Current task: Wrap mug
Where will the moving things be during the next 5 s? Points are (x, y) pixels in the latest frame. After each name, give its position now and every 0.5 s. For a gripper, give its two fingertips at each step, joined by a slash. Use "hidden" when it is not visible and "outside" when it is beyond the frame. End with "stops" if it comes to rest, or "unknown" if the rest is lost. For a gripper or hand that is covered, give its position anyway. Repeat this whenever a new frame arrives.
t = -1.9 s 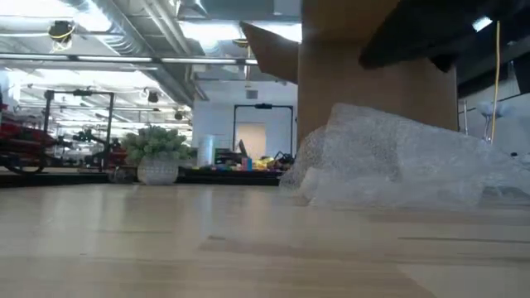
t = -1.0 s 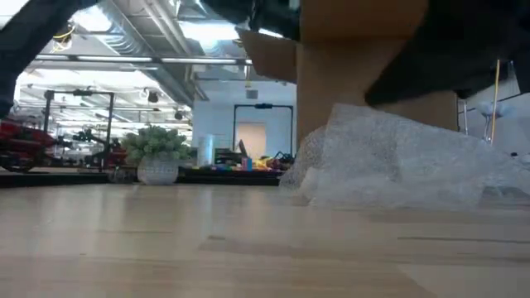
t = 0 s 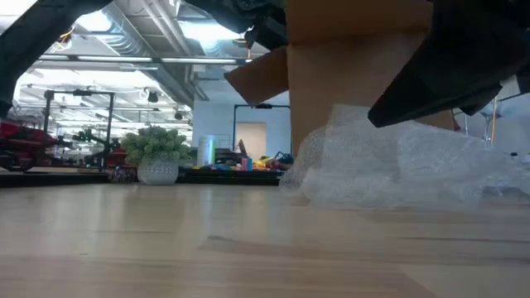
bubble wrap sheet: (400, 162) (400, 162) (402, 162) (402, 161) (402, 161) (403, 161) (404, 161) (367, 153) (331, 145) (294, 137) (286, 135)
left gripper: (320, 70)/(316, 73) (320, 70)/(316, 73) outside outside (167, 86)/(171, 81) (234, 125)/(238, 120) (318, 173)/(321, 169) (248, 140)/(252, 136) (178, 107)/(183, 104) (108, 74)/(113, 71) (102, 76)/(108, 73)
right gripper: (369, 117)/(377, 126) (370, 118)/(378, 128) (371, 119)/(378, 128) (371, 126)/(379, 135) (402, 91)/(410, 97) (408, 89)/(415, 93) (405, 97)/(412, 101) (410, 99)/(418, 102) (414, 101)/(424, 104) (419, 103)/(431, 105) (436, 127)/(450, 129)

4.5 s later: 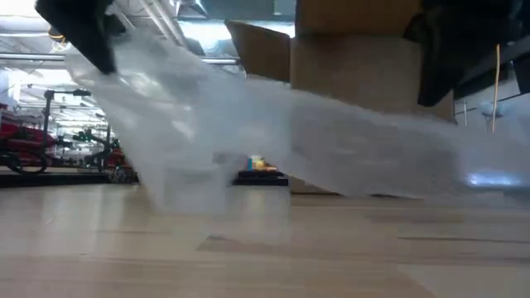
bubble wrap sheet: (294, 137) (286, 135) (277, 134) (269, 132) (300, 108) (293, 112) (268, 117) (247, 143) (245, 165) (254, 173) (263, 182)
left gripper: (108, 74)/(113, 71) (102, 76)/(108, 73) (97, 78)/(102, 76) (91, 79)/(97, 78) (116, 42)/(121, 40) (87, 45)/(93, 43) (46, 43)/(52, 41) (80, 74)/(81, 84) (117, 101)/(115, 113) (122, 105)/(123, 111) (127, 110)/(132, 108)
right gripper: (419, 103)/(431, 105) (436, 127)/(450, 129) (453, 151)/(469, 152) (470, 175)/(489, 175) (472, 83)/(485, 83) (499, 129)/(511, 129) (520, 181)/(527, 181) outside outside outside (490, 161)/(505, 164)

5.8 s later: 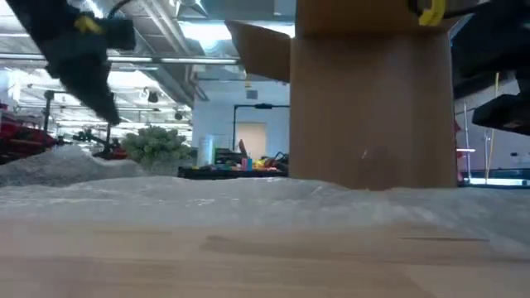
bubble wrap sheet: (265, 201) (273, 212) (273, 213) (273, 213) (273, 213) (273, 213) (273, 213) (273, 213) (276, 213) (282, 211) (282, 212)
red and white patterned mug: hidden hidden hidden hidden hidden (264, 87) (214, 127) (188, 135) (179, 139) (197, 140) (203, 140)
left gripper: (113, 125)/(118, 122) (109, 136)/(114, 132) (111, 142)/(116, 137) (111, 142)/(116, 137) (112, 140)/(117, 135) (115, 136)/(120, 131) (117, 135)/(122, 130) (114, 136)/(120, 132) (109, 140)/(115, 136) (99, 150)/(106, 147) (111, 141)/(117, 137)
right gripper: outside (509, 137)/(524, 137) outside outside outside (264, 70)/(277, 69) (237, 110)/(252, 102) (282, 85)/(293, 72) (355, 109)/(375, 103) (470, 209)/(520, 223) outside

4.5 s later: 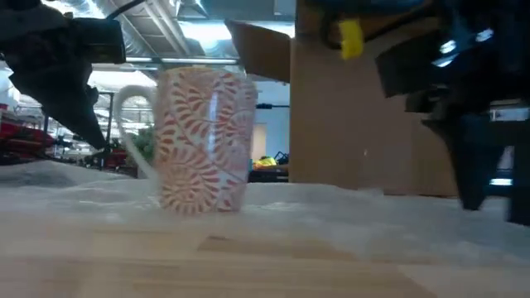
bubble wrap sheet: (282, 211) (282, 212) (269, 196) (248, 171) (228, 145) (213, 147) (203, 145) (203, 149) (203, 154) stops
red and white patterned mug: (197, 140) (203, 140) (205, 140) (205, 140) (205, 140) (205, 140) (205, 140) (210, 139) (214, 138) stops
left gripper: (99, 150)/(106, 147) (111, 141)/(117, 137) (119, 135)/(125, 131) (125, 131)/(131, 127) (132, 127)/(137, 123) (139, 115)/(146, 112) (151, 97)/(161, 92) (168, 108)/(175, 103) (185, 119)/(189, 114) (189, 121)/(192, 117) (189, 122)/(193, 118)
right gripper: (470, 209)/(520, 223) outside outside outside (366, 26)/(373, 25) (232, 36)/(240, 37) (205, 85)/(212, 87) (213, 92)/(221, 93) (222, 98)/(230, 98) (226, 101)/(234, 101) (229, 102)/(238, 102)

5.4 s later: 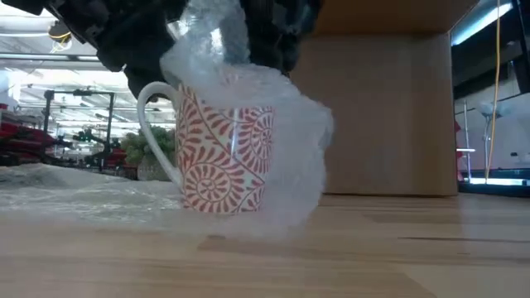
bubble wrap sheet: (207, 157) (210, 157) (207, 155) (204, 156) (206, 157) (209, 157) (218, 156) (234, 156) (235, 156) (237, 156) (240, 156)
left gripper: (190, 123)/(193, 118) (188, 122)/(191, 118) (187, 122)/(191, 118) (187, 121)/(190, 117) (189, 114)/(194, 111) (192, 103)/(199, 101) (203, 106)/(208, 103) (207, 105)/(211, 102) (210, 105)/(214, 102) stops
right gripper: (232, 103)/(240, 103) (267, 42)/(274, 41) (273, 90)/(283, 90) (238, 98)/(249, 98) (231, 100)/(241, 100) (232, 98)/(242, 98) (231, 59)/(241, 59) (241, 84)/(251, 84) (235, 72)/(245, 72) (233, 44)/(243, 44) (241, 77)/(251, 77)

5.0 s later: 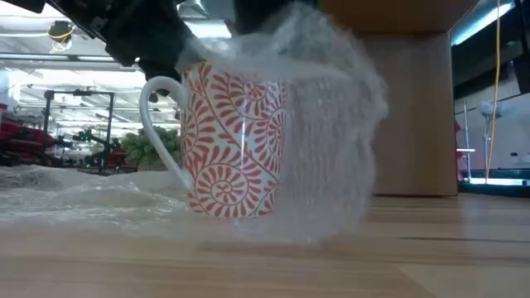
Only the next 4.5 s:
bubble wrap sheet: (240, 156) (243, 156) (249, 152) (252, 152) (257, 151) (259, 157) (254, 165) (245, 171) (248, 169) (250, 166)
red and white patterned mug: (226, 139) (229, 139) (228, 139) (229, 139) (231, 138) (234, 139) stops
left gripper: (212, 105)/(216, 102) (214, 105)/(218, 102) (213, 105)/(217, 102) (215, 105)/(219, 101) (218, 104)/(221, 101) (229, 103)/(226, 104) (238, 103)/(231, 107) stops
right gripper: (241, 77)/(251, 77) (243, 87)/(253, 87) (254, 60)/(264, 60) (251, 45)/(261, 45) (251, 15)/(261, 15) (248, 57)/(259, 58) (246, 75)/(257, 75) (243, 103)/(253, 103) (251, 78)/(262, 78) (248, 88)/(259, 88)

